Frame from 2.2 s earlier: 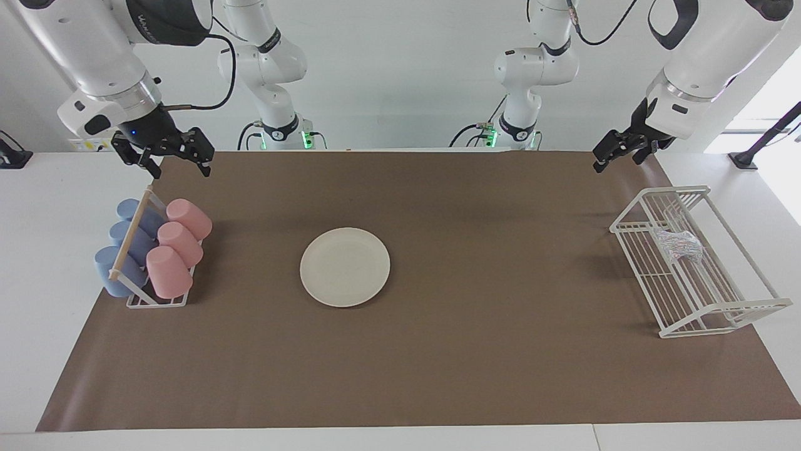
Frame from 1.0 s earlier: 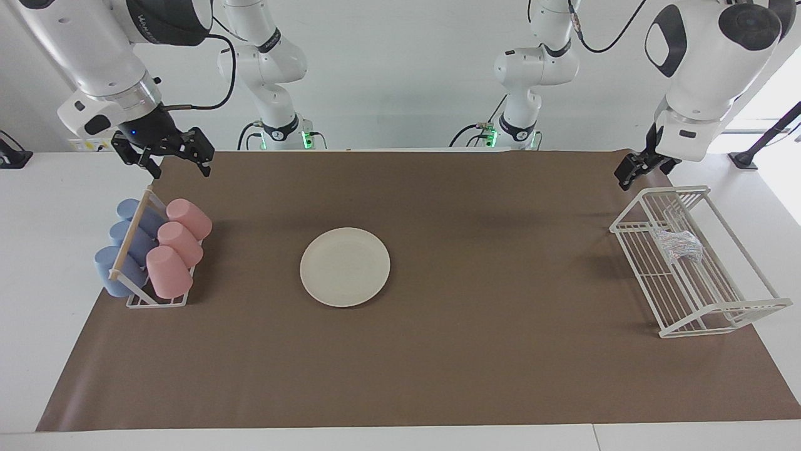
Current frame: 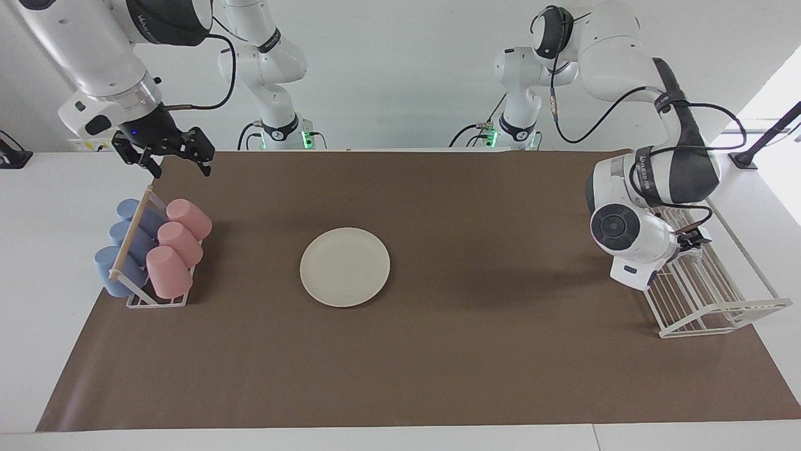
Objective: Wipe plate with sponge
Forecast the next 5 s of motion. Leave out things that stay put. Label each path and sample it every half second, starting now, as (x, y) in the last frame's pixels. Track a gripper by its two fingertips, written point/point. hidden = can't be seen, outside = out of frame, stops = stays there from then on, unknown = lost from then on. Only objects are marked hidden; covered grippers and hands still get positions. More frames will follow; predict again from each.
silver mesh sponge: (678, 244) hidden (678, 244) (672, 236) (626, 201) (581, 179) (537, 165) (486, 152) (455, 138) (441, 129) (439, 129)
robot's left gripper: (653, 260)/(697, 243) (656, 260)/(699, 248) (673, 256)/(683, 253) (674, 254)/(676, 253) (634, 212)/(636, 212) (607, 173)/(608, 173) (553, 176)/(553, 176) (490, 154)/(490, 155) (469, 144)/(469, 145) (450, 137)/(451, 138) (451, 137)/(451, 138)
robot's right gripper: (161, 175)/(207, 173) (161, 175)/(207, 173) (161, 175)/(207, 173) (161, 175)/(207, 173) (161, 175)/(207, 173) (172, 174)/(217, 174) (213, 162)/(253, 171) (327, 130)/(349, 153) (384, 116)/(398, 142) (408, 111)/(414, 137) (437, 110)/(441, 135)

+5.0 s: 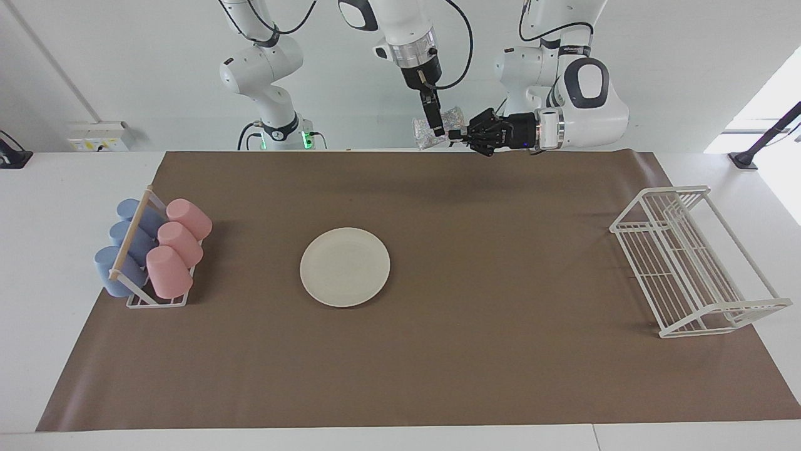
silver mesh sponge: (439, 129) (439, 129) (439, 127) (427, 142) (393, 196) (366, 239) (347, 254) (335, 261) (357, 257) (331, 268) (350, 261)
robot's left gripper: (451, 136)/(451, 138) (451, 135)/(451, 137) (450, 134)/(450, 135) (452, 126)/(453, 141) (464, 131)/(472, 153) (493, 160)/(513, 173) (517, 183)/(545, 187) (523, 187)/(552, 191) stops
robot's right gripper: (436, 111)/(441, 136) (433, 120)/(438, 143) (437, 133)/(438, 138) (434, 137)/(435, 141) (385, 219)/(387, 222) (363, 246)/(365, 249) (336, 264)/(338, 267) (334, 268)/(337, 271) (363, 261)/(365, 264) (326, 276)/(328, 278) (352, 267)/(354, 269)

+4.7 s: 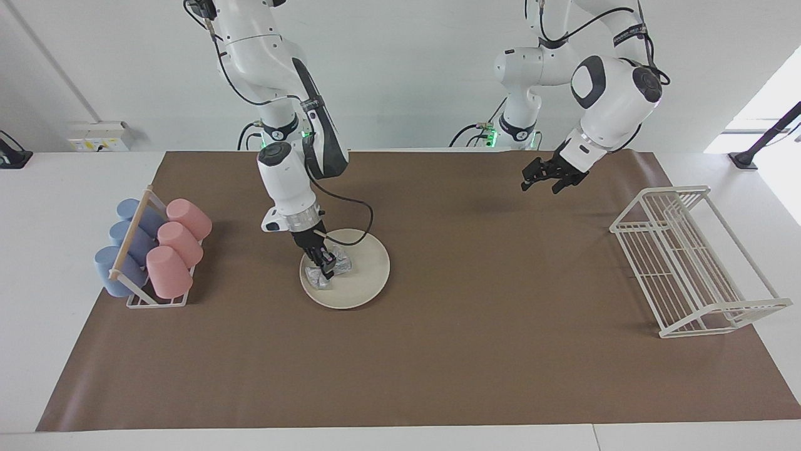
silver mesh sponge: (327, 271) (363, 253) (371, 224) (396, 175) (421, 128) (421, 131) (420, 132) (418, 132) (419, 133) (423, 137) (450, 167)
robot's left gripper: (524, 189)/(553, 192) (524, 189)/(553, 192) (528, 191)/(555, 192) (504, 179)/(517, 184) (491, 143)/(492, 156) (441, 125)/(448, 141) (436, 128)/(442, 138) (436, 133)/(436, 134) (435, 131)/(436, 132) (441, 134)/(441, 134) (467, 160)/(468, 160)
robot's right gripper: (327, 276)/(330, 278) (360, 263)/(363, 265) (367, 230)/(370, 233) (359, 156)/(361, 159) (416, 138)/(418, 141) (415, 142)/(417, 145) (414, 143)/(416, 146) (414, 143)/(415, 146) (396, 140)/(405, 150) (333, 147)/(365, 163) (228, 167)/(270, 176)

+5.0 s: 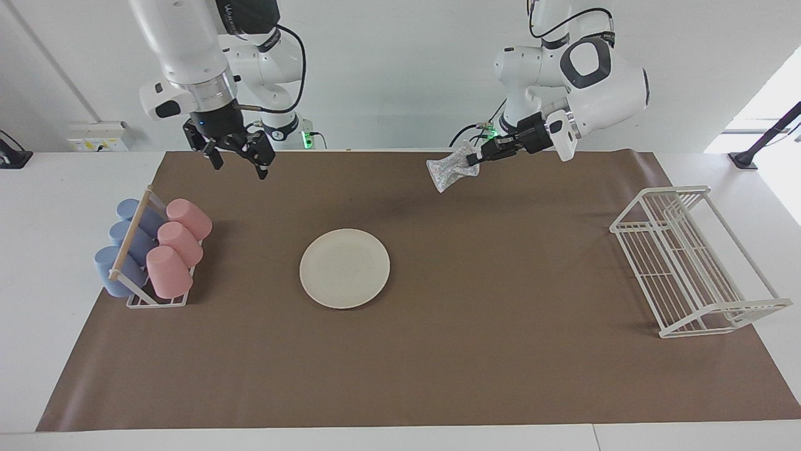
silver mesh sponge: (452, 169) (494, 189) (543, 193) (597, 191) (654, 198) (681, 226) (679, 235) stops
robot's left gripper: (469, 162)/(470, 162) (505, 183)/(506, 183) (551, 185)/(553, 185) (593, 180)/(595, 179) (644, 184)/(646, 182) (676, 226)/(678, 225) (667, 231)/(669, 230) (668, 234)/(674, 231) (652, 242)/(685, 223) (638, 244)/(674, 224) (632, 217)/(670, 191)
robot's right gripper: (223, 167)/(264, 177) (185, 176)/(230, 178) (175, 179)/(221, 180) (164, 180)/(210, 180) stops

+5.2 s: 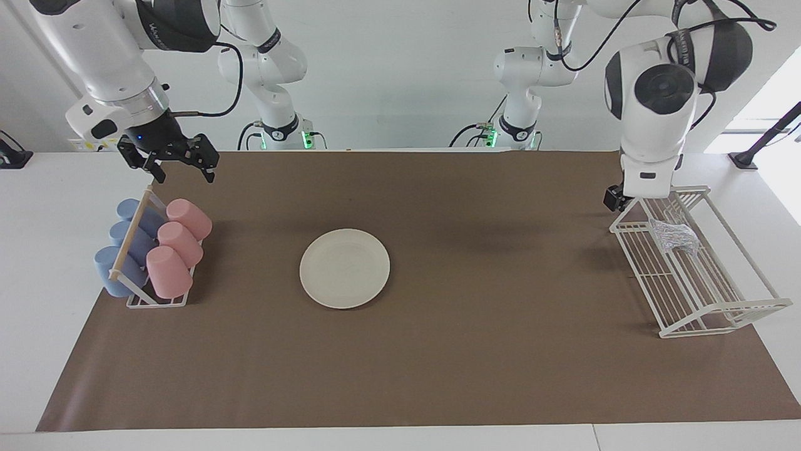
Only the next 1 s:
robot's left gripper: (623, 208)/(659, 183) (602, 179)/(637, 165) (598, 171)/(634, 160)

